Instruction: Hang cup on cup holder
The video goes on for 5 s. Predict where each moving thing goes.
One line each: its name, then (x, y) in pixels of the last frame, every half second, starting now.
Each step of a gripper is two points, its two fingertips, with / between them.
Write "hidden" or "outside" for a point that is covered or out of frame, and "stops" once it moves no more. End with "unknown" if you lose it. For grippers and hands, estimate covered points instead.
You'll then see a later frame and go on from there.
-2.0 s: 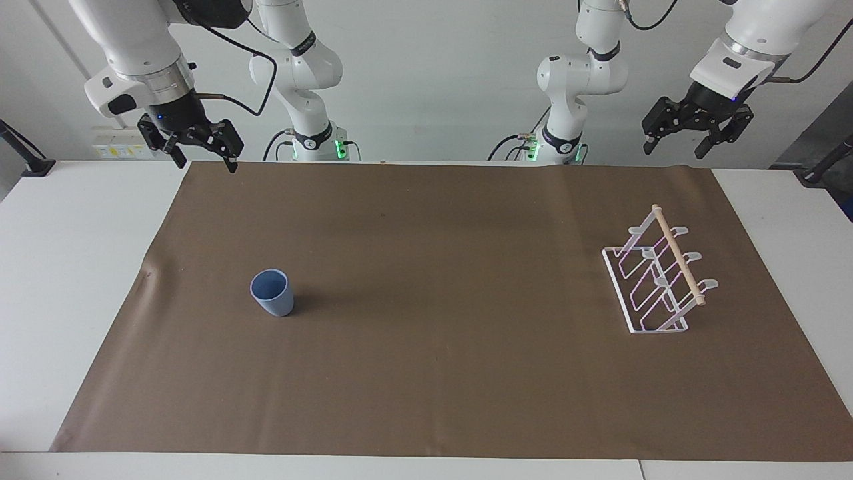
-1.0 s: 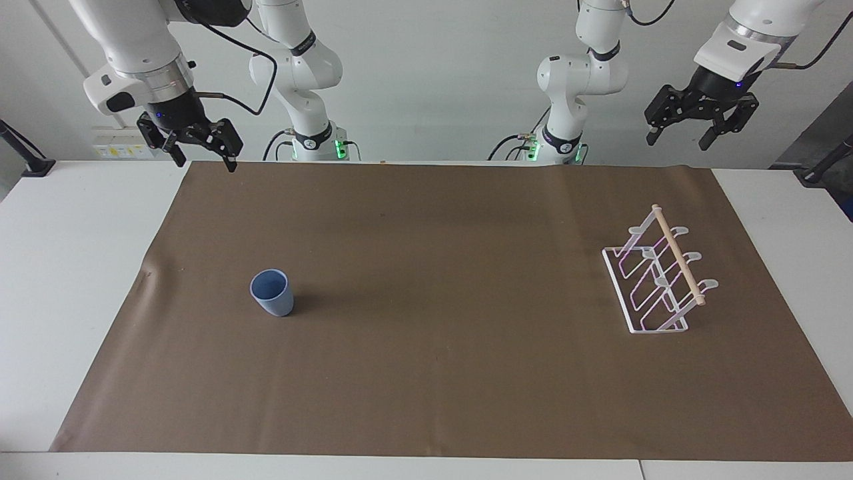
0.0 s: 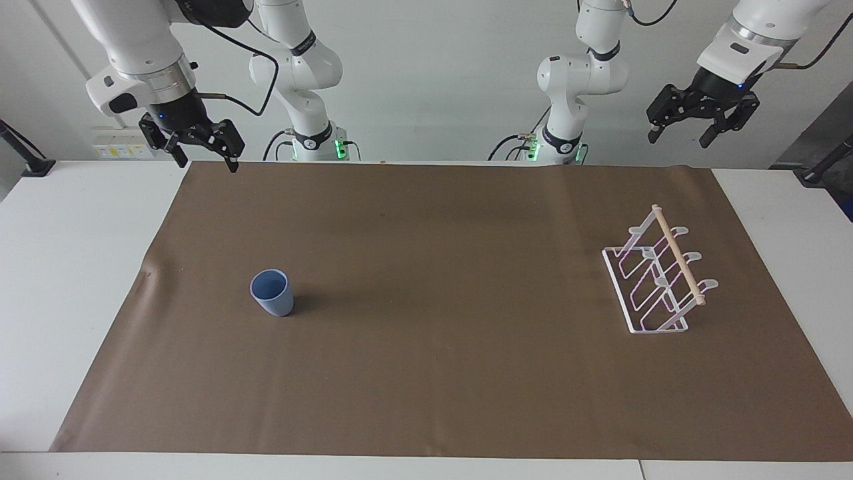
blue plastic cup: (272, 292) (272, 292) (272, 292) (272, 292) (272, 292) (271, 294) (273, 292) (294, 287) (331, 269) (377, 232) (409, 192)
robot's left gripper: (655, 139)/(703, 143) (657, 139)/(705, 142) (657, 139)/(705, 142) (657, 139)/(705, 142) (657, 139)/(705, 142) (655, 137)/(704, 140) (654, 137)/(702, 141) (654, 133)/(703, 137) (635, 138)/(679, 142) (592, 151)/(622, 143) (538, 148)/(553, 128)
robot's right gripper: (186, 164)/(233, 169) (184, 182)/(232, 185) (196, 254)/(242, 251) (218, 294)/(260, 285) (229, 299)/(266, 290) (250, 297)/(255, 296) (250, 297)/(252, 296) (270, 289)/(272, 288) (310, 278)/(312, 277) (355, 241)/(356, 240) (388, 206)/(389, 204)

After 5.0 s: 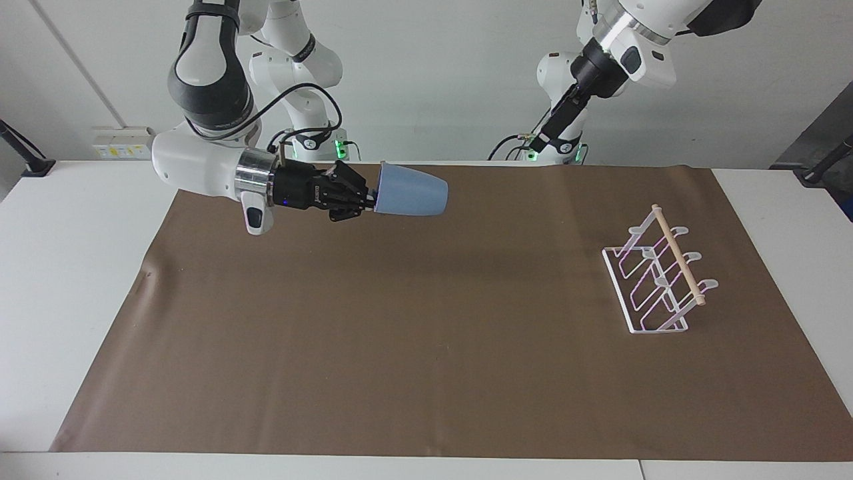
blue plastic cup: (411, 191) (453, 188) (458, 189) (455, 192) (457, 191) (457, 191) (456, 191) (454, 190) (453, 188) (455, 190) (478, 204)
robot's left gripper: (536, 148)/(550, 128) (500, 139)/(497, 111) (486, 144)/(479, 111) (471, 174)/(463, 138) (481, 182)/(469, 146) (482, 206)/(466, 168) (478, 212)/(463, 174) (474, 211)/(464, 182) (474, 208)/(464, 181) (474, 208)/(464, 181) (495, 220)/(490, 196)
robot's right gripper: (390, 205)/(390, 203) (432, 200)/(432, 198) (438, 200)/(438, 198) (435, 202)/(435, 201) (436, 201)/(437, 200) (436, 201)/(437, 200) (436, 201)/(437, 199) (434, 201)/(435, 199) (432, 203)/(434, 196) (425, 210)/(430, 189) (383, 232)/(397, 208)

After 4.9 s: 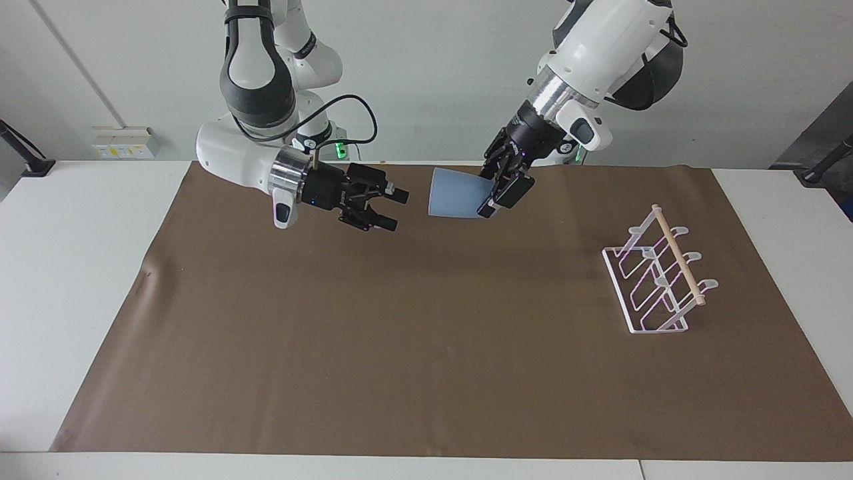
blue plastic cup: (462, 195) (526, 231) (598, 245) (650, 259) (670, 272) (674, 282) (664, 279) (650, 294) stops
robot's left gripper: (484, 214)/(479, 189) (549, 243)/(542, 220) (621, 256)/(619, 234) (671, 265)/(673, 243) (695, 277)/(698, 253) (685, 290)/(693, 266) (675, 287)/(684, 265) (675, 287)/(686, 259) (677, 286)/(690, 258) (659, 278)/(673, 252) (641, 241)/(675, 222)
robot's right gripper: (397, 225)/(408, 200) (332, 247)/(361, 233) (273, 256)/(315, 249) (223, 226)/(270, 224) (172, 176)/(222, 178) (178, 170)/(225, 176) (185, 166)/(232, 171) stops

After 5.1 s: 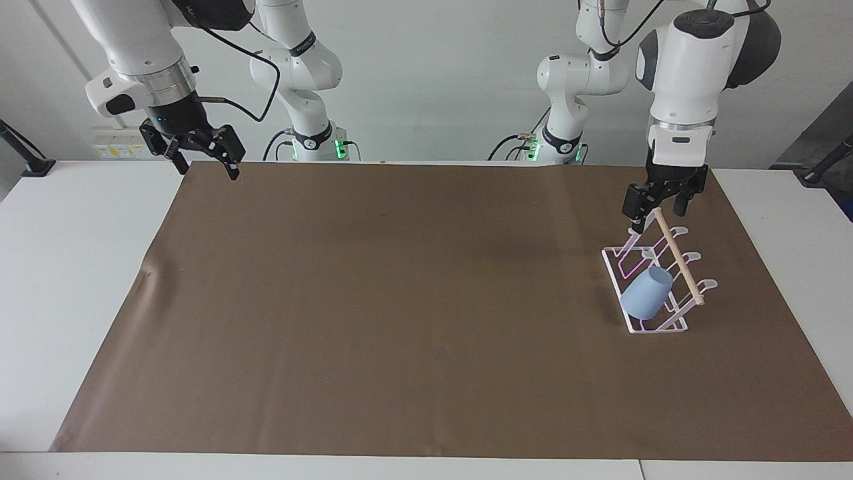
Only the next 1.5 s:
robot's left gripper: (640, 231)/(679, 214) (659, 186)/(707, 184) (658, 162)/(707, 165) (664, 159)/(714, 164)

